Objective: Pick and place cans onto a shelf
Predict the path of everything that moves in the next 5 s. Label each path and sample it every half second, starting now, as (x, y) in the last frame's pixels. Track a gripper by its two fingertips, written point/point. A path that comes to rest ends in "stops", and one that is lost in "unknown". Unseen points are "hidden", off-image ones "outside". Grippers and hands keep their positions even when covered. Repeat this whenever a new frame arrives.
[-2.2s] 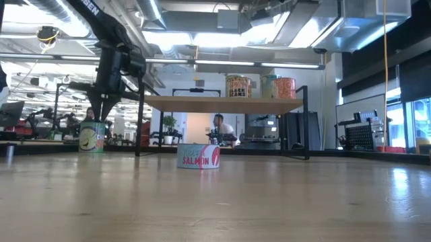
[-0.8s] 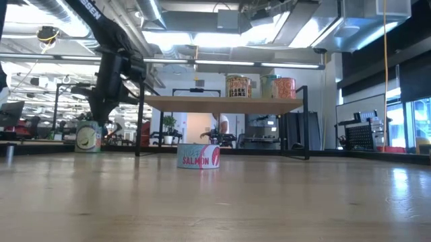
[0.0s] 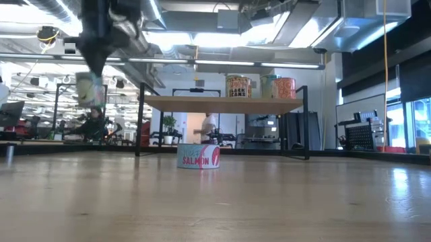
green and orange chicken soup can: (90, 89) (137, 41) (160, 58) (183, 76) (182, 80) (182, 81) (182, 81) (182, 81) (190, 83) (201, 87) (202, 88)
robot's left gripper: (99, 80)/(99, 80) (137, 27)/(137, 27) (187, 30)/(187, 30) (186, 62)/(186, 62) (186, 65)/(187, 65) (192, 50)/(193, 49) (190, 34)/(190, 33) (170, 68)/(170, 68) (180, 75)/(180, 75) (192, 76)/(192, 76) (191, 71)/(191, 71)

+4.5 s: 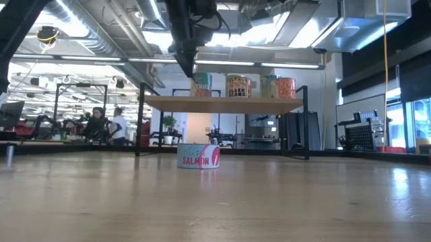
robot's left gripper: (192, 76)/(192, 76) (191, 71)/(191, 71) (199, 83)/(199, 83) (202, 83)/(202, 83) (196, 78)/(196, 78) (163, 19)/(163, 19) outside outside outside stops
robot's right gripper: outside/(267, 2) outside/(267, 3) outside/(267, 3) (267, 6)/(266, 8) (267, 6)/(266, 8) (268, 6)/(267, 8) outside outside outside stops

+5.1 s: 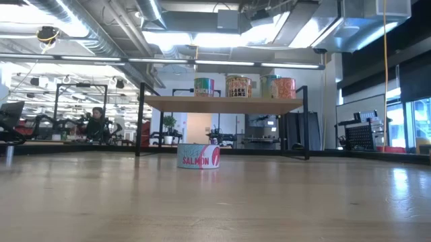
pale green corn can: hidden hidden hidden hidden hidden hidden hidden hidden (1, 37) (100, 24) (163, 34)
robot's left gripper: outside outside outside outside outside outside outside outside outside outside (162, 21)/(162, 21)

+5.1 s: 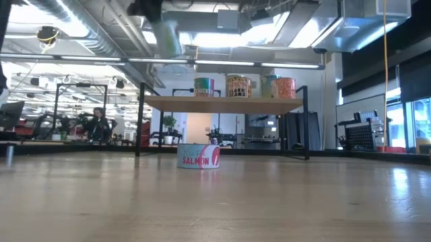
pale green corn can: (168, 39) (166, 77) (170, 88) (171, 89) (171, 89) (171, 89) (171, 89) (171, 89) hidden hidden hidden
robot's left gripper: (161, 28)/(161, 28) (160, 66)/(160, 66) (165, 79)/(166, 79) (165, 79)/(167, 79) (168, 55)/(169, 54) (182, 2)/outside (150, 23)/(145, 19) (184, 56)/(178, 54) (198, 106)/(194, 106) (204, 137)/(200, 138) (204, 136)/(200, 137)

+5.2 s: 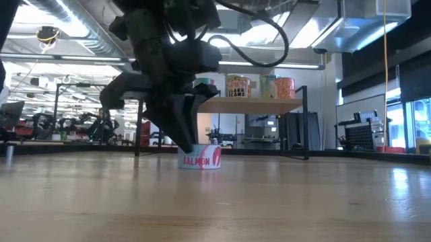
blue and pink salmon can: (199, 157) (200, 117) (201, 77) (199, 48) (182, 70) (172, 87) (169, 91) stops
robot's left gripper: (201, 148)/(197, 149) (197, 152)/(195, 152) (187, 101)/(187, 101) (210, 31)/(210, 31) (183, 67)/(183, 67) (174, 87)/(174, 87) (174, 89)/(174, 89) (173, 90)/(173, 90) (180, 76)/(181, 75) (194, 33)/(195, 32) outside
robot's right gripper: outside outside outside outside outside outside outside outside outside outside outside/(378, 4)

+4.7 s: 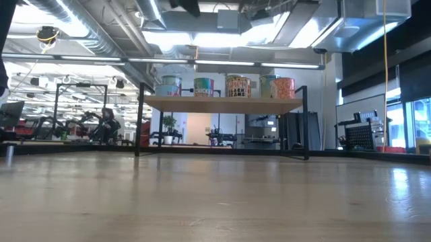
short yellow and red can: hidden hidden hidden hidden hidden hidden hidden hidden (429, 159) (372, 109) (291, 50)
robot's left gripper: (199, 16)/(199, 15) outside outside outside outside outside outside outside outside outside outside
robot's right gripper: outside outside/(425, 26) outside outside outside outside outside outside outside (378, 100)/(378, 100) (290, 38)/(290, 39)

